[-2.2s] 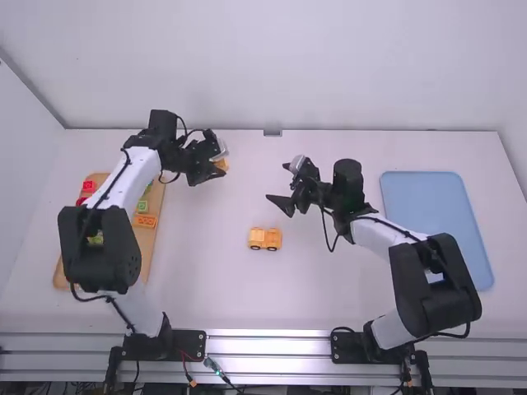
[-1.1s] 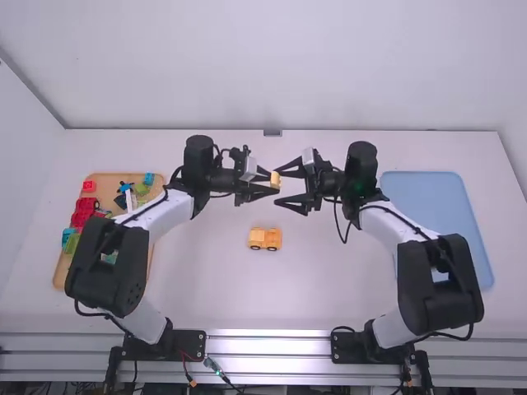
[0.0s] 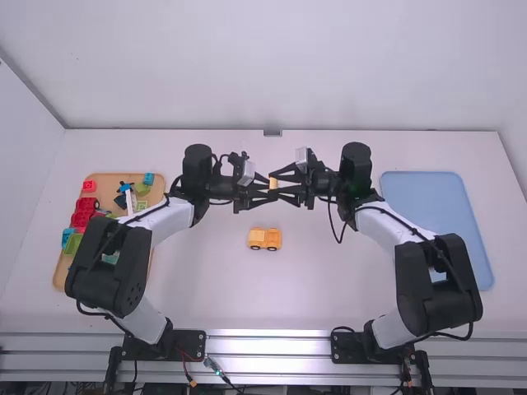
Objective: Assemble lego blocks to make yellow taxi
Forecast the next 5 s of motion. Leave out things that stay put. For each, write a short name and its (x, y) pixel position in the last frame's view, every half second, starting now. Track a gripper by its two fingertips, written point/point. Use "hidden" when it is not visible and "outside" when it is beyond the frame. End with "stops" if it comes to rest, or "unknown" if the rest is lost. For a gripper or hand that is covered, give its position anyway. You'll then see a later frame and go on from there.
small yellow lego block: (273, 184) (273, 184) (284, 186) (296, 206) (305, 226) (304, 232) (299, 236) stops
robot's left gripper: (278, 187)/(278, 196) (278, 185)/(278, 195) (277, 175)/(278, 207) (263, 166)/(274, 193) (255, 160)/(271, 185) (255, 161)/(271, 186) (255, 163)/(270, 188) (255, 163)/(270, 188) (255, 163)/(270, 188) (255, 169)/(270, 194) (264, 198)/(264, 232)
robot's right gripper: (269, 192)/(270, 177) (269, 190)/(269, 179) (275, 183)/(277, 174) (294, 209)/(303, 207) (305, 220)/(313, 227) (312, 233)/(314, 243) (304, 225)/(306, 243) (301, 214)/(306, 245) (296, 187)/(310, 206) (307, 209)/(326, 189) (303, 239)/(308, 206)

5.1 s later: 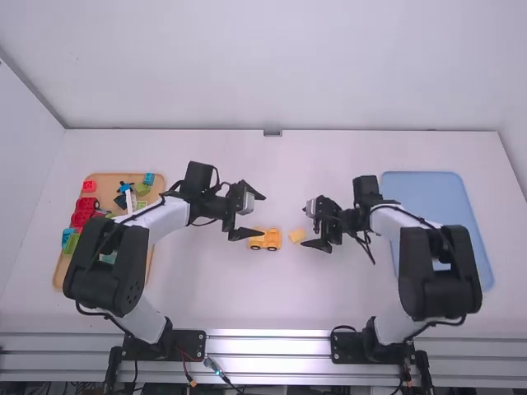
small yellow lego block: (297, 235) (297, 235) (297, 235) (294, 235) (299, 230) (294, 232) (286, 237) (279, 241) stops
yellow lego car with wheels: (264, 239) (264, 239) (264, 239) (264, 239) (264, 239) (262, 238) (259, 238) (255, 238) stops
robot's left gripper: (265, 199)/(263, 233) (265, 199)/(263, 233) (265, 201)/(263, 235) (265, 202)/(263, 236) (263, 206)/(262, 239) (261, 222)/(261, 252) (263, 223)/(262, 251) (263, 224)/(262, 252) (261, 226)/(261, 252) (257, 223)/(257, 251) (255, 223)/(252, 253)
robot's right gripper: (301, 243)/(303, 210) (300, 250)/(296, 226) (299, 240)/(296, 229) (297, 242)/(295, 230) (299, 236)/(298, 227) (285, 225)/(285, 216) (274, 234)/(275, 224) (274, 236)/(275, 227) (275, 244)/(278, 230) (277, 250)/(278, 235) (277, 246)/(277, 237)

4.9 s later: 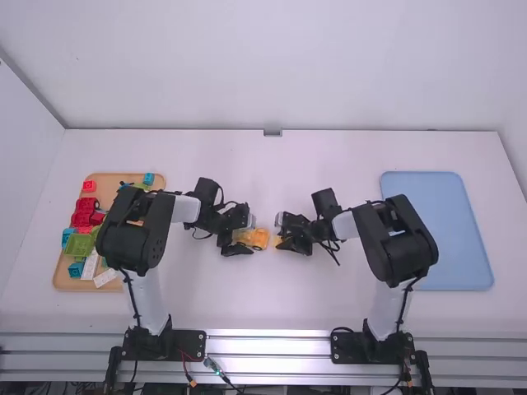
yellow lego car with wheels: (252, 238) (253, 238) (255, 238) (261, 238) (266, 240) stops
robot's left gripper: (255, 224)/(253, 253) (256, 227)/(254, 250) (256, 230)/(254, 247) (267, 229)/(265, 247) (267, 230)/(267, 248) stops
robot's right gripper: (277, 246)/(277, 237) (278, 248)/(279, 240) (280, 243)/(281, 234) (275, 237)/(276, 229) (272, 242)/(273, 233) (273, 242)/(274, 233) (273, 243)/(274, 230) (273, 231)/(274, 222) (273, 235)/(273, 235) (275, 239)/(275, 239) (277, 218)/(277, 218)

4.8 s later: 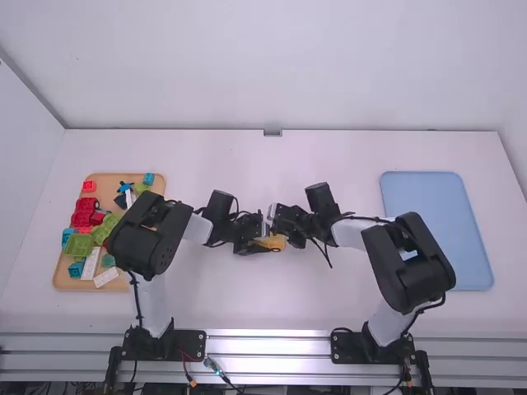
robot's left gripper: (270, 231)/(270, 249) (271, 229)/(271, 246) (273, 226)/(273, 244) (272, 223)/(273, 251) (249, 197)/(258, 225) (185, 188)/(211, 202) (130, 204)/(157, 182) (136, 200)/(160, 176) (135, 226)/(153, 203) (142, 233)/(155, 213) (145, 232)/(153, 218)
robot's right gripper: (272, 230)/(272, 230) (287, 222)/(299, 194) (291, 223)/(305, 195) (291, 223)/(305, 195) (291, 221)/(305, 193) (290, 214)/(305, 185) (288, 207)/(305, 180) stops

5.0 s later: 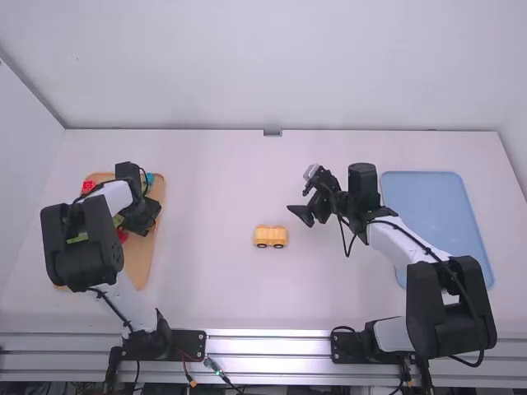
orange-yellow lego roof block: (145, 221) hidden hidden hidden hidden (249, 175) (252, 180) (257, 183) (262, 181) (265, 179) hidden
robot's left gripper: (145, 232)/(153, 218) (148, 232)/(153, 221) (148, 229)/(153, 221) (139, 206)/(144, 198) (205, 163)/(213, 161) (251, 181)/(254, 188) (259, 189)/(260, 197) (259, 190)/(260, 197) (252, 179)/(262, 201) (212, 192)/(237, 201) (150, 191)/(179, 191)
robot's right gripper: (288, 206)/(305, 180) (288, 207)/(305, 180) (288, 207)/(305, 180) (286, 196)/(305, 171) (272, 186)/(290, 163) (273, 178)/(274, 156) (261, 194)/(255, 174) (253, 189)/(251, 181) (253, 186)/(251, 178) (262, 188)/(266, 184) (233, 224)/(235, 216)

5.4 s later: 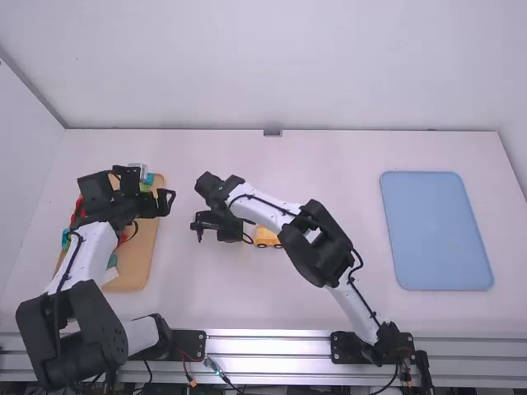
robot's left gripper: (145, 193)/(174, 194) (147, 195)/(175, 196) (148, 196)/(177, 198) (159, 184)/(185, 196) (225, 201)/(234, 228) (237, 226)/(235, 256) (232, 222)/(230, 252) (241, 225)/(236, 255) (236, 225)/(234, 243) (236, 224)/(235, 243) (236, 233)/(235, 245)
robot's right gripper: (230, 239)/(230, 231) (229, 236)/(229, 227) (229, 247)/(231, 219) (231, 225)/(235, 195) (261, 207)/(268, 176) (280, 233)/(283, 204) (274, 242)/(275, 210) stops

